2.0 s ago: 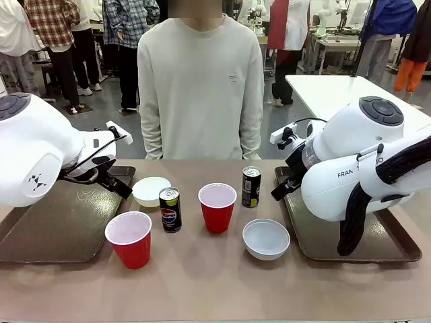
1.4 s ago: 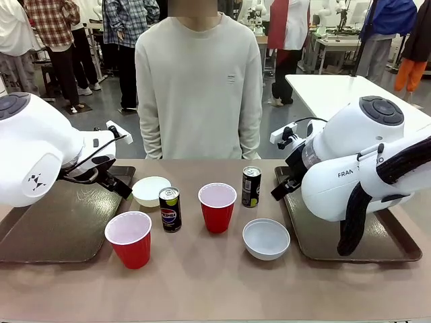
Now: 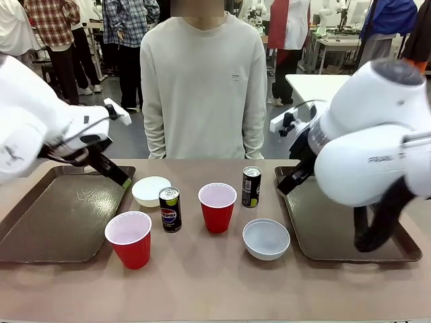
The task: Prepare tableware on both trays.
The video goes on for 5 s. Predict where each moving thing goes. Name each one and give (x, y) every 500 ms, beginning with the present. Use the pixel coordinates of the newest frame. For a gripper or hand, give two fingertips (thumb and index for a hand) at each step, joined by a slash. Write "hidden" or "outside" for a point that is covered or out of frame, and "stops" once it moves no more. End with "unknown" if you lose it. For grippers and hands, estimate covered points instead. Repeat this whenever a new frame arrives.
black Pepsi can: (170, 210) (170, 210) (170, 210) (170, 210) (170, 210) (170, 210) (170, 210) (170, 210) (171, 207) (175, 192) (191, 129)
hand on the left: outside outside outside outside outside outside outside (175, 142)/(174, 152) (182, 174)/(158, 190) (185, 175)/(163, 189) (190, 116)/(187, 132)
robot's left gripper: (126, 184)/(105, 168) (86, 195)/(68, 176) (101, 173)/(86, 164) (80, 124)/(90, 141) (41, 167)/(44, 187) (22, 171)/(22, 189) stops
robot's right gripper: (306, 172)/(283, 190) (354, 178)/(326, 202) (317, 155)/(297, 168) (315, 146)/(320, 131) (371, 195)/(373, 165) (396, 210)/(395, 181) (397, 210)/(396, 180) (397, 210)/(396, 180) (353, 220)/(328, 206) (313, 216)/(280, 215) (315, 215)/(283, 217)

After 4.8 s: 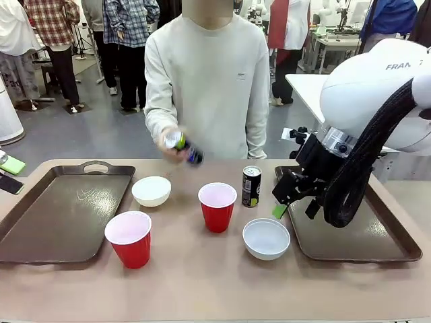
black Pepsi can: (184, 148) (201, 99) (177, 104) (111, 155) (81, 180) stops
pale blue-gray bowl: (266, 240) (266, 240) (266, 240) (266, 240) (266, 240) (266, 243) (274, 241) (282, 231) (283, 215) (284, 206) (335, 232)
hand on the left: (187, 133)/(172, 153) (195, 89)/(209, 100) (178, 87)/(187, 102) (117, 134)/(106, 155) (88, 169)/(66, 184) (144, 163)/(131, 169) outside outside outside outside outside
hand on the right: outside outside outside outside outside outside outside (224, 160)/(233, 166) (214, 167)/(233, 174) (206, 188)/(238, 197) (204, 194)/(237, 205)
robot's right gripper: (308, 217)/(277, 216) (317, 208)/(283, 215) (311, 225)/(278, 232) (296, 239)/(275, 243) (288, 240)/(282, 241) (286, 238)/(284, 239) (293, 235)/(291, 235) (306, 227)/(305, 227) (305, 194)/(303, 194) (306, 201)/(304, 201) (366, 233)/(365, 233)

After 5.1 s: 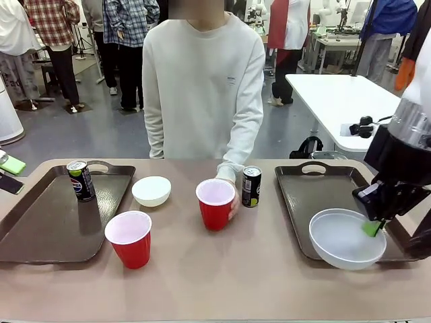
red plastic cup: (215, 203) (257, 112) (346, 171) (341, 183) stops
pale blue-gray bowl: (348, 239) (348, 238) (348, 235) (340, 226) (317, 209) (320, 215) (324, 222) (325, 225) stops
hand on the right: (204, 193)/(236, 205) (246, 108)/(279, 111) (324, 174)/(355, 168) (305, 181)/(333, 174) (259, 162)/(271, 160) outside outside outside outside outside outside
robot's right gripper: (372, 231)/(370, 232) (374, 230)/(372, 231) (374, 229)/(372, 229) (363, 216)/(361, 216) (336, 209)/(335, 209) (338, 211)/(337, 211) (357, 220)/(332, 219) (356, 220)/(335, 219) (347, 206)/(327, 198) (372, 176)/(369, 138) (371, 170)/(372, 129)

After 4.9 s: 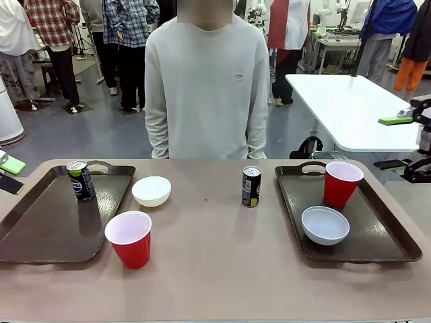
black Pepsi can: (251, 186) (251, 186) (251, 186) (248, 185) (231, 154) (201, 87) (200, 70) (147, 129) (123, 144) (121, 146) (180, 140)
hand on the left: outside outside (191, 145)/(191, 156) (224, 162)/(228, 178) (225, 144)/(238, 159) (188, 82)/(214, 87) (189, 66)/(215, 72) (150, 122)/(139, 129) (134, 139)/(111, 141) (133, 141)/(110, 142) (182, 131)/(180, 137)
robot's left gripper: (22, 171)/(22, 190) (22, 171)/(22, 190) (39, 166)/(35, 180) (99, 171)/(79, 164) (110, 178)/(89, 169) (124, 180)/(103, 170) (132, 174)/(109, 166) (136, 175)/(112, 166) (106, 185)/(81, 171) (88, 176)/(63, 160) (88, 176)/(63, 160)
robot's right gripper: (376, 167)/(378, 126) (369, 171)/(368, 131) stops

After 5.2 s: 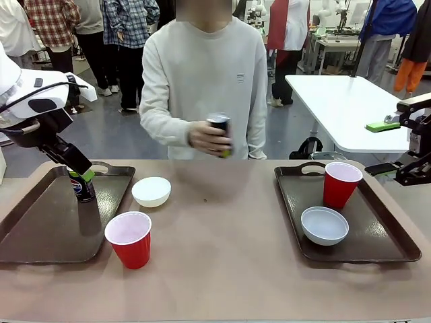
black Pepsi can: (219, 135) (298, 169) (298, 174) stops
hand on the left: (214, 124)/(226, 133) (300, 155)/(308, 164) (265, 144)/(269, 154) outside outside outside outside outside outside (180, 153)/(172, 160) (201, 138)/(200, 145)
robot's left gripper: (88, 176)/(63, 160) (88, 176)/(63, 160) (101, 182)/(77, 166) (139, 187)/(114, 174) (136, 183)/(110, 170) (147, 184)/(119, 177) (156, 186)/(128, 180) (150, 187)/(122, 183) (150, 195)/(130, 193) (144, 199)/(138, 198) (138, 186)/(136, 186)

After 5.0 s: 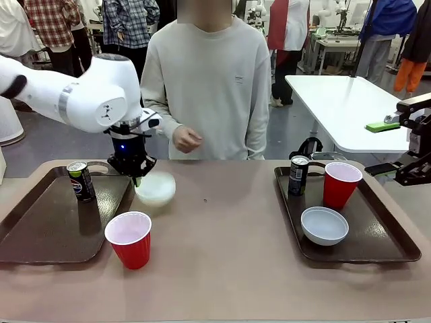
red plastic cup: (130, 239) (130, 239) (130, 239) (146, 210) (170, 118) (168, 96) (122, 151) (108, 170) stops
white bowl: (155, 188) (106, 171) (53, 169) (55, 170) (52, 203) (51, 229) (48, 233) (41, 236) stops
hand on the left: (201, 138)/(200, 145) (199, 166)/(192, 184) (157, 225)/(110, 221) (159, 193)/(128, 204) (162, 124)/(180, 124) (158, 106)/(182, 107) (137, 143)/(110, 154) (129, 166)/(108, 165) outside outside outside
robot's left gripper: (138, 186)/(136, 186) (93, 167)/(92, 167) (33, 164)/(32, 164) (36, 165)/(35, 165) (34, 193)/(34, 193) (37, 223)/(29, 222) (42, 216)/(29, 214) (40, 192)/(10, 187) (51, 158)/(33, 174) (75, 143)/(67, 178) (43, 126)/(39, 163)

